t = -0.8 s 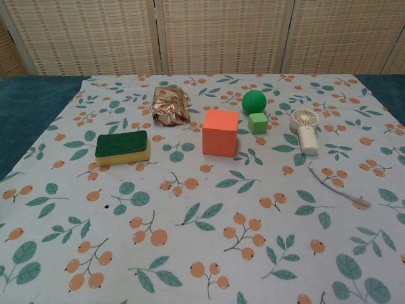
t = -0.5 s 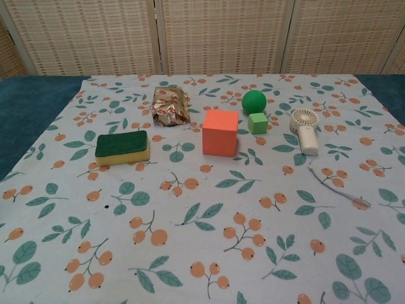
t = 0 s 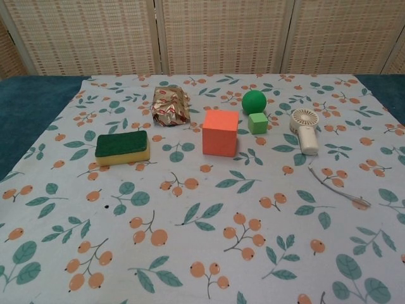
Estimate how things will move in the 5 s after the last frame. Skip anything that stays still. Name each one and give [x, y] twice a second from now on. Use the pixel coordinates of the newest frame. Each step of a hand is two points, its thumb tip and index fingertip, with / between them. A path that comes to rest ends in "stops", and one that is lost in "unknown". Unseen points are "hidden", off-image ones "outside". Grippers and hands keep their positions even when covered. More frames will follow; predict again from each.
right robot hand: outside [385, 128]/[352, 113] [359, 139]/[330, 127] [349, 137]/[324, 125] [339, 137]/[316, 125] [331, 139]/[309, 128] [328, 139]/[305, 128] [328, 138]/[305, 126] [329, 138]/[307, 126] [332, 140]/[311, 127] [369, 136]/[344, 123]

